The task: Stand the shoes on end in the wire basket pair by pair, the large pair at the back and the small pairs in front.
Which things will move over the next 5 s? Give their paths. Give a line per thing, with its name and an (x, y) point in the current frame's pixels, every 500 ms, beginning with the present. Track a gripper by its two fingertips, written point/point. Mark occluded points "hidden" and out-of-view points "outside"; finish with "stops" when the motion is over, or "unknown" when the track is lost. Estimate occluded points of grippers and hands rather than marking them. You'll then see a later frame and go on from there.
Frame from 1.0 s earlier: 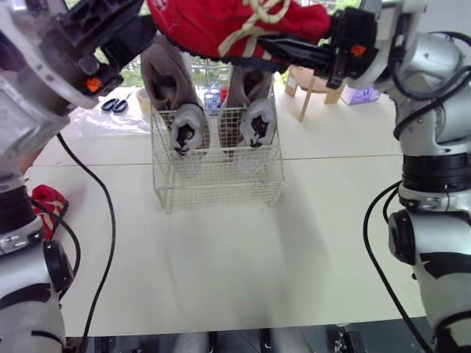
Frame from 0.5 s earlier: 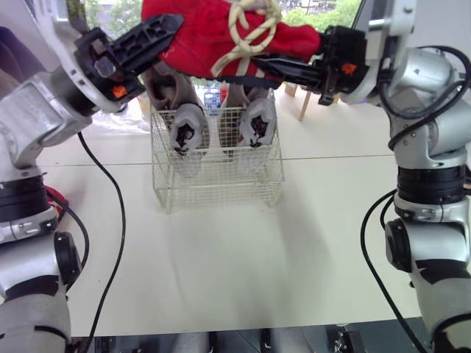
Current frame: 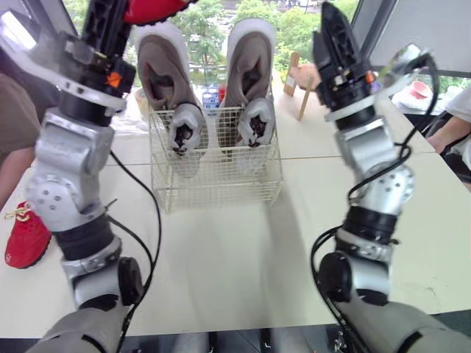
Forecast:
red sneaker with cream laces: (188, 0) (211, 13) (226, 33) (232, 51) (245, 107) (258, 163) (258, 163) (258, 163) (260, 163) (263, 164) (266, 164)
red sneaker with cream laces: (34, 225) (34, 225) (34, 225) (34, 225) (34, 225) (34, 225) (33, 226) (32, 227) (34, 206) (42, 153) (49, 101)
left gripper: (122, 0)/(138, 0) (164, 7)/(166, 21) (185, 44)/(183, 57) (201, 95)/(191, 100) (199, 139)/(183, 137) (197, 182)/(175, 174) (136, 190)/(133, 180) (76, 197)/(91, 186) (41, 177)/(63, 169) (41, 116)/(55, 120) (42, 55)/(47, 71)
right gripper: (325, 2)/(316, 31) (286, 0)/(274, 18) (282, 0)/(267, 15) (271, 15)/(265, 25) (263, 88)/(259, 78) (256, 162)/(254, 131) (261, 180)/(254, 142) (265, 197)/(254, 154) (266, 204)/(254, 158) (261, 195)/(252, 152) (257, 185)/(250, 145)

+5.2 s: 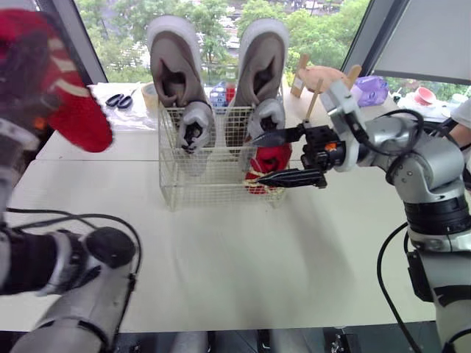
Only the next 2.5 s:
red sneaker with cream laces: (52, 79) (102, 99) (153, 119) (173, 139) (172, 160) (171, 172)
left gripper: (42, 31)/(44, 51) (102, 62)/(97, 76) (163, 93)/(150, 101) (188, 125)/(170, 130) (190, 158)/(168, 162) (191, 177)/(166, 181)
right gripper: (255, 181)/(249, 143) (275, 170)/(274, 135) (296, 158)/(298, 128) (301, 156)/(305, 127) (296, 160)/(300, 131) (293, 162)/(297, 134)

